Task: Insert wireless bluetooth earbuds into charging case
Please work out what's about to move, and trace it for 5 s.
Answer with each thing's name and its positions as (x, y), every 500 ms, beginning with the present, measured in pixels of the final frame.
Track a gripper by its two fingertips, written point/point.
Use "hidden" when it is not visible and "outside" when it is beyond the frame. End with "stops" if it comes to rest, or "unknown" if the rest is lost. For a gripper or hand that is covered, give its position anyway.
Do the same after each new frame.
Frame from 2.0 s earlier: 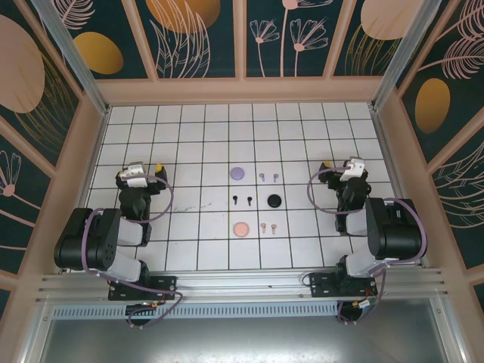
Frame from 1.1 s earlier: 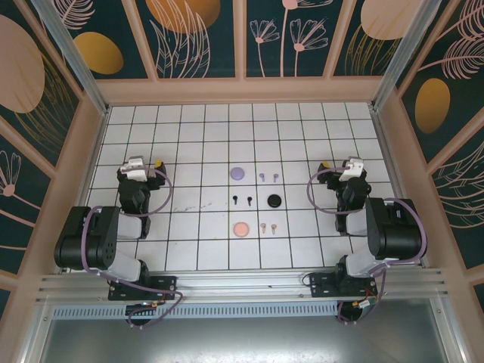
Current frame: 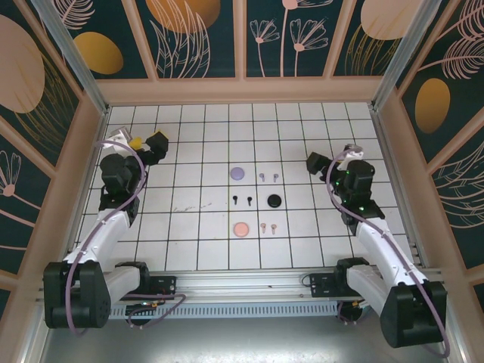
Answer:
pink round charging case: (241, 229) (241, 229) (241, 229) (241, 229) (241, 229) (241, 229) (241, 229) (241, 229) (241, 229) (240, 211) (239, 188)
robot's left gripper: (141, 137)/(160, 130) (162, 154)/(175, 142) (166, 176)/(177, 158) (163, 178)/(174, 159) (163, 178)/(175, 160) (163, 179)/(176, 161) (164, 177)/(177, 159) (165, 176)/(178, 158) (166, 176)/(179, 158) (170, 170)/(182, 154) (194, 174)/(205, 167)
robot's right gripper: (312, 154)/(335, 160) (264, 183)/(287, 185) (234, 210)/(256, 205) (228, 224)/(245, 219) (227, 227)/(245, 223) (226, 225)/(246, 223) (227, 225)/(247, 225) (231, 228)/(248, 228) (234, 229)/(247, 228) (229, 209)/(241, 210) (244, 162)/(253, 167)

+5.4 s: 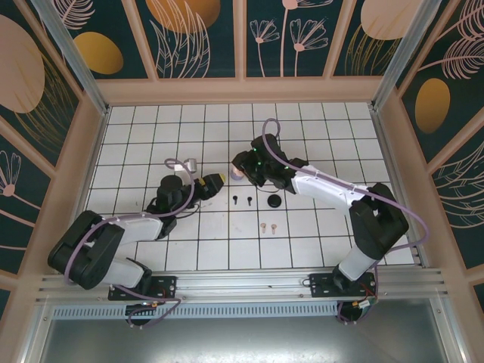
pink round charging case: (238, 169) (234, 171) (228, 168) (227, 168) (227, 168) (231, 167) (241, 167) (251, 167) stops
robot's left gripper: (215, 178)/(224, 175) (224, 173)/(231, 172) (224, 173)/(231, 171) (225, 171)/(229, 170) (225, 170)/(228, 170) (228, 168)/(230, 168) (241, 167)/(243, 167) (249, 170)/(251, 171) stops
robot's right gripper: (235, 162)/(243, 170) (229, 163)/(237, 171) (223, 162)/(230, 170) (221, 162)/(229, 170) (222, 162)/(229, 170) (228, 149)/(242, 166) (259, 157)/(276, 159) (256, 170)/(270, 165) (254, 170)/(266, 166) (263, 170)/(273, 168) (264, 170)/(270, 167)

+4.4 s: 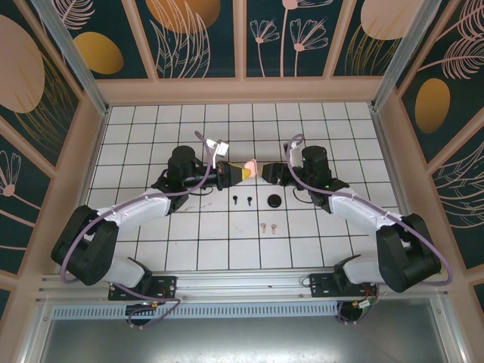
pink round charging case: (250, 169) (251, 169) (252, 169) (252, 169) (251, 169) (255, 166) (260, 166) (261, 169) (258, 174) stops
robot's left gripper: (248, 170)/(250, 171) (249, 172)/(250, 174) (250, 172)/(251, 173) (250, 172)/(251, 173) (250, 172)/(251, 173) (247, 169)/(251, 172) (241, 154)/(253, 165) (246, 170)/(253, 179) (251, 170)/(256, 178) (253, 171)/(257, 178) (251, 177)/(256, 184)
robot's right gripper: (261, 169)/(271, 167) (264, 171)/(272, 167) (259, 174)/(264, 171) (257, 171)/(261, 169) (255, 170)/(257, 169) (255, 168)/(255, 168) (267, 159)/(267, 159) (268, 168)/(268, 167) (262, 171)/(262, 171) stops

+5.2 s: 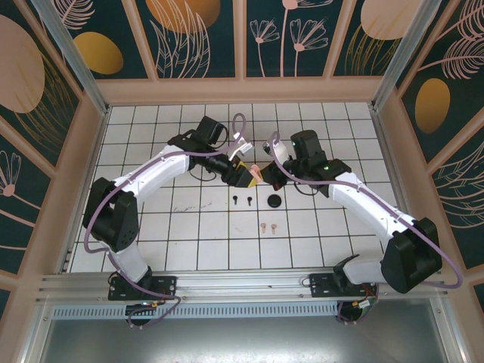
pink round charging case: (255, 174) (251, 171) (248, 168) (241, 163) (230, 161) (218, 159) (211, 157) stops
robot's left gripper: (252, 176)/(257, 183) (254, 178)/(256, 180) (254, 177)/(255, 179) (242, 167)/(245, 170) (226, 168)/(230, 170) (214, 160)/(218, 163) stops
robot's right gripper: (259, 172)/(259, 171) (259, 171)/(259, 171) (259, 170)/(270, 162) (271, 186)/(286, 183) (264, 209)/(278, 210) (260, 219)/(271, 220) (256, 221)/(266, 220) (258, 223)/(266, 222) (258, 223)/(265, 222) stops

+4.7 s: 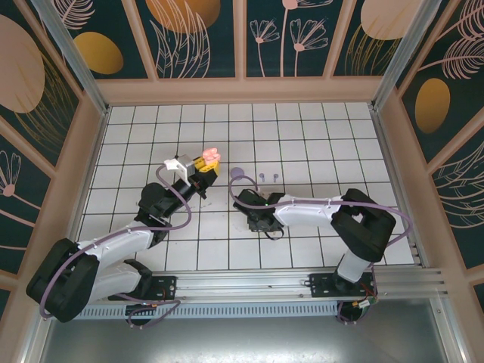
pink round charging case: (211, 157) (211, 157) (212, 158) (216, 158) (224, 154) (229, 150) (232, 147) stops
robot's left gripper: (214, 158)/(217, 161) (214, 158)/(218, 161) (214, 158)/(218, 161) (218, 159)/(222, 163) (226, 157)/(229, 161) (234, 148)/(237, 153) (236, 148)/(239, 153) (236, 148)/(239, 153) stops
robot's right gripper: (256, 223)/(263, 223) (256, 225)/(262, 225) (257, 225)/(261, 224) (252, 196)/(256, 196) (259, 132)/(263, 131) (241, 133)/(245, 130) (236, 137)/(240, 134) (231, 139)/(234, 137) (231, 140)/(234, 138) (230, 142)/(232, 141) (234, 148)/(236, 146)

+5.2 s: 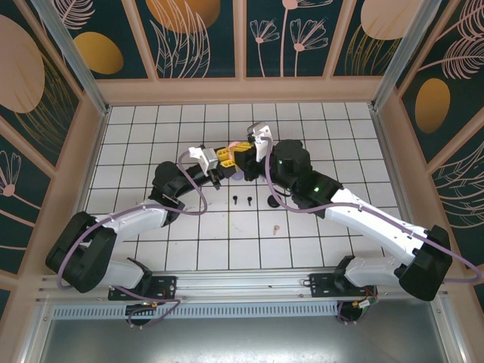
pink round charging case: (236, 150) (233, 151) (230, 151) (228, 153) (224, 156) (222, 155) (222, 155) (222, 155) (222, 155) (224, 155) (231, 147)
robot's left gripper: (238, 151)/(241, 156) (237, 150)/(240, 155) (235, 151)/(238, 156) (230, 155)/(233, 159) (227, 157)/(230, 162) (226, 157)/(229, 161) (226, 157)/(229, 161) (225, 156)/(228, 161) (225, 157)/(228, 161) (226, 157)/(229, 161) (232, 149)/(235, 154)
robot's right gripper: (234, 148)/(236, 146) (229, 151)/(243, 142) (256, 135)/(275, 130) (276, 199)/(294, 203) (274, 224)/(287, 227) (272, 224)/(283, 226) (270, 224)/(279, 226) (272, 224)/(279, 226) (269, 221)/(274, 222) (263, 191)/(268, 192) (263, 129)/(268, 130)

